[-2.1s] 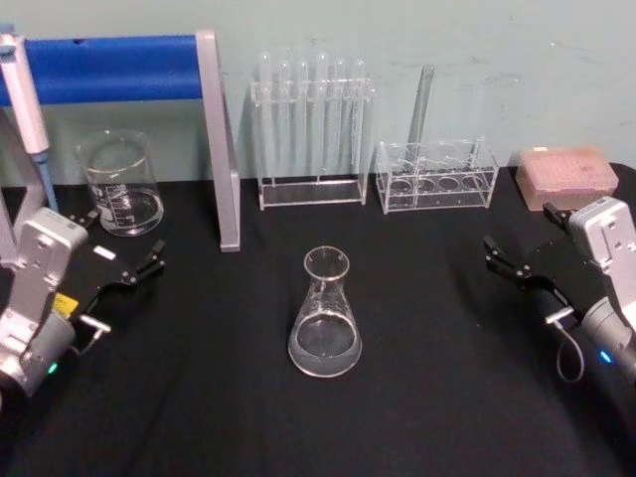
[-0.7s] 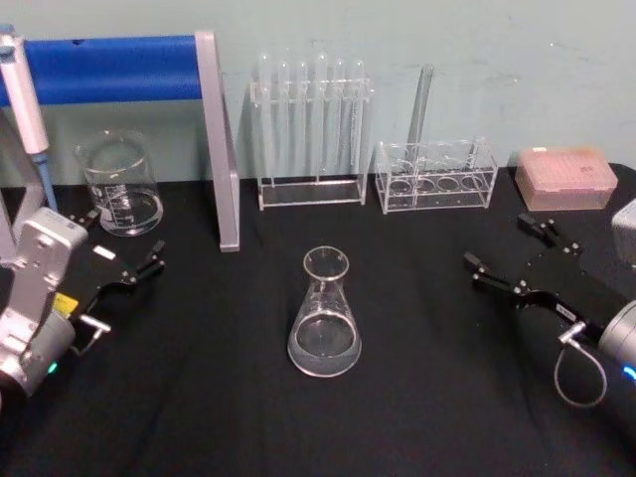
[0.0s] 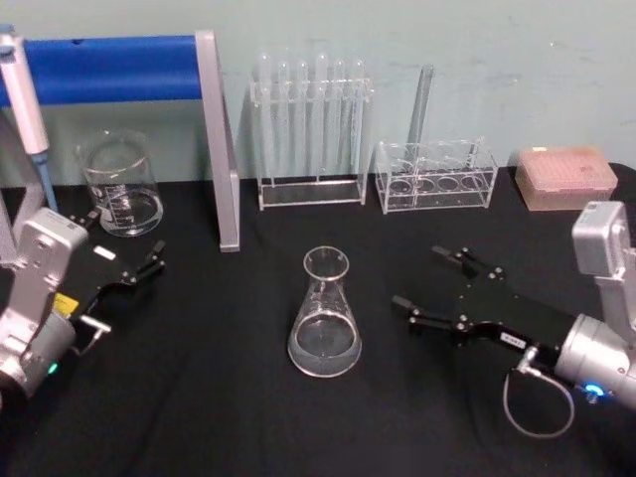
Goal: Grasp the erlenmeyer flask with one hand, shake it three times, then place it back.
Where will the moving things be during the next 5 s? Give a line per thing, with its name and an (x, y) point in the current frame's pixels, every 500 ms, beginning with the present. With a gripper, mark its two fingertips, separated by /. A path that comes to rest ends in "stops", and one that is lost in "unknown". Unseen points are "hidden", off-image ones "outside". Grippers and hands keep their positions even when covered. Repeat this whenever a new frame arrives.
glass erlenmeyer flask: (325, 317) (325, 317) (325, 317) (325, 317) (325, 317) (325, 317) (325, 317) (325, 317) (330, 308) (365, 267) (417, 218)
robot's right gripper: (402, 302)/(440, 255) (363, 314)/(396, 266) (331, 311)/(363, 262) (311, 303)/(343, 255) (306, 299)/(339, 252) (306, 300)/(339, 253) (309, 293)/(334, 258) (314, 286)/(329, 265) (316, 285)/(331, 264) (344, 226)/(364, 207) (418, 176)/(445, 163)

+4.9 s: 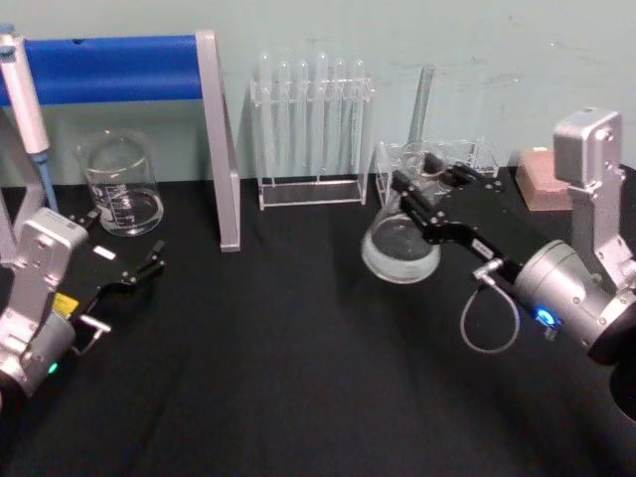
glass erlenmeyer flask: (407, 220) (418, 218) (367, 227) (294, 241) (409, 212) (487, 210) (391, 215) (319, 231) (425, 212) (382, 223) (338, 234)
robot's right gripper: (405, 179)/(431, 165) (437, 177)/(465, 166) (351, 192)/(377, 176) (282, 205)/(307, 186) (398, 174)/(428, 162) (484, 170)/(517, 163) (384, 177)/(412, 164) (306, 195)/(332, 178) (417, 174)/(446, 162) (485, 172)/(516, 164) (370, 184)/(397, 170)

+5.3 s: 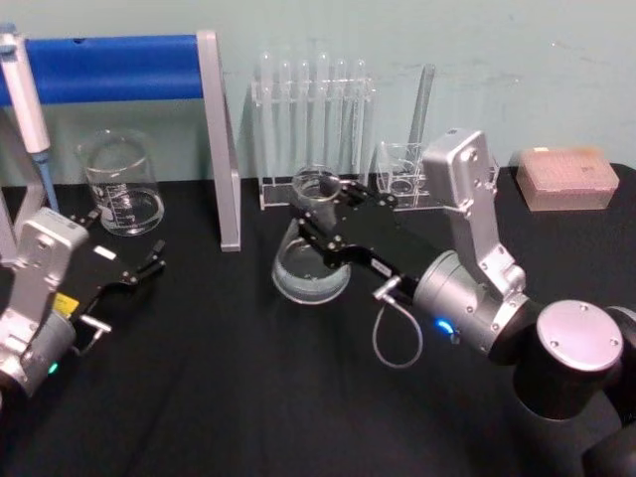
glass erlenmeyer flask: (312, 241) (368, 224) (462, 221) (430, 232) (368, 243) (345, 250) (343, 264) (338, 283) (337, 301) (339, 310) (340, 313)
robot's right gripper: (303, 204)/(327, 186) (344, 190)/(370, 174) (469, 182)/(499, 173) (452, 187)/(481, 177) (344, 210)/(368, 194) (336, 213)/(360, 196) (336, 227)/(359, 210) (328, 250)/(348, 232) (326, 269)/(345, 249) (326, 279)/(344, 258) (329, 280)/(346, 260)

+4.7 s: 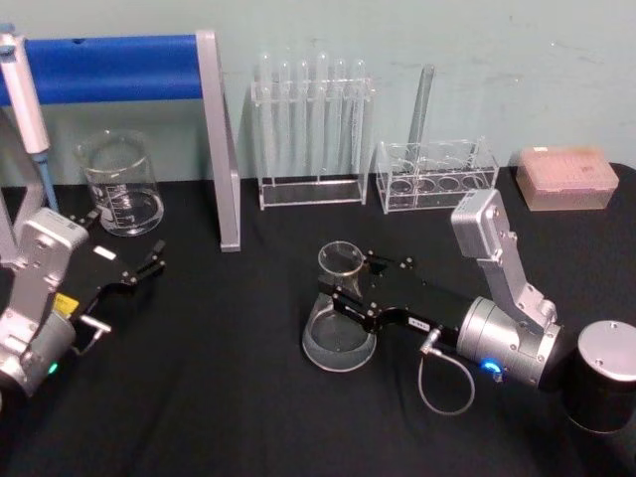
robot's right gripper: (328, 280)/(345, 260) (329, 282)/(346, 262) (328, 282)/(346, 262) (328, 282)/(346, 262) (323, 289)/(350, 258) (318, 296)/(357, 252) (328, 302)/(366, 258) (382, 317)/(424, 275) (460, 239)/(517, 219) (469, 244)/(526, 232) (463, 255)/(518, 242)

